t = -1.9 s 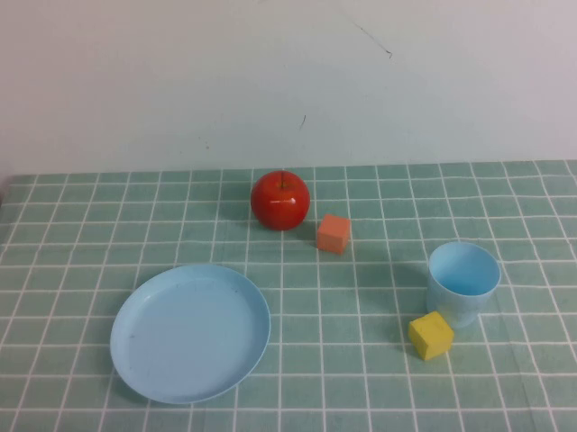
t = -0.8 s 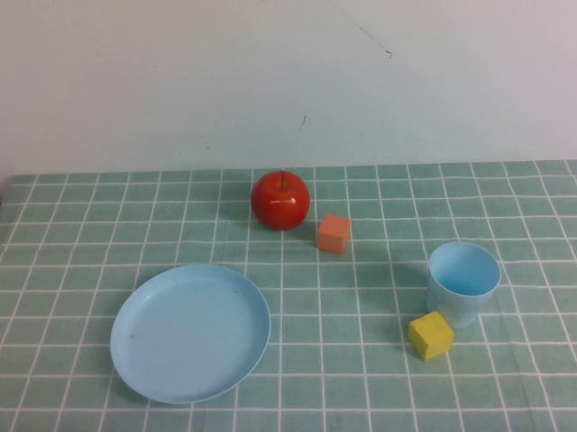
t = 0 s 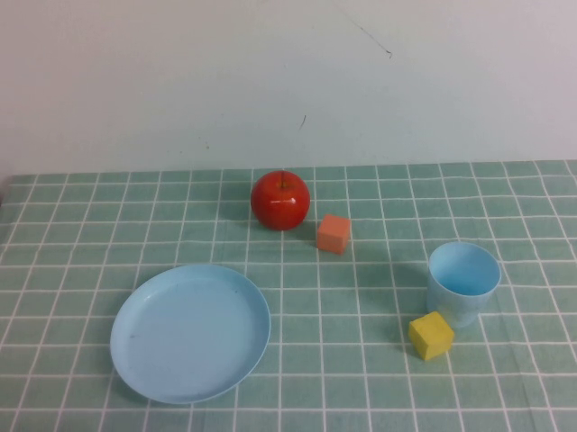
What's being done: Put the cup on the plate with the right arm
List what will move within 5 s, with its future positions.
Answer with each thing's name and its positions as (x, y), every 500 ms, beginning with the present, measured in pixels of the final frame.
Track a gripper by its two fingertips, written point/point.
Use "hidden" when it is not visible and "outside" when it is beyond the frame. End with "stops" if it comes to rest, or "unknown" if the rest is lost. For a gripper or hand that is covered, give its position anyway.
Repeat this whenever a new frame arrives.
light blue cup: (463, 283) (463, 283) (463, 283) (463, 283) (463, 283) (463, 285) (345, 272) (235, 280) (216, 297) (212, 303) (197, 303)
yellow cube: (431, 335) (431, 335) (431, 335) (431, 335) (431, 335) (426, 335) (399, 335) (382, 335) stops
robot's right gripper: outside outside outside (560, 248)/outside (490, 248)/(507, 230) (476, 275)/(487, 265) (368, 252)/(369, 250) (223, 255)/(224, 253) (222, 275)/(223, 273) (214, 293)/(219, 284) (199, 279)/(213, 254)

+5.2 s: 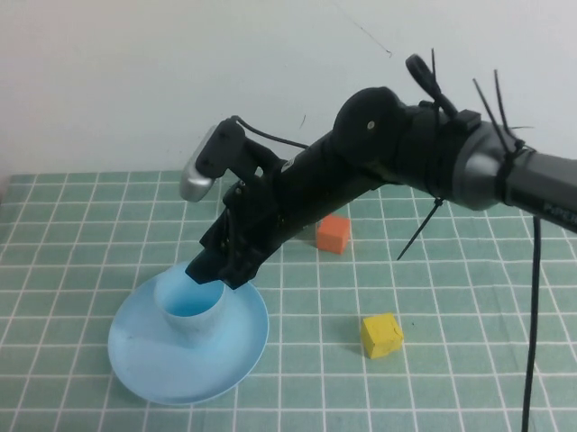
robot's right gripper: (194, 272)/(206, 247) (277, 218)/(277, 217) (507, 229)/(508, 228) outside outside outside outside outside outside outside outside

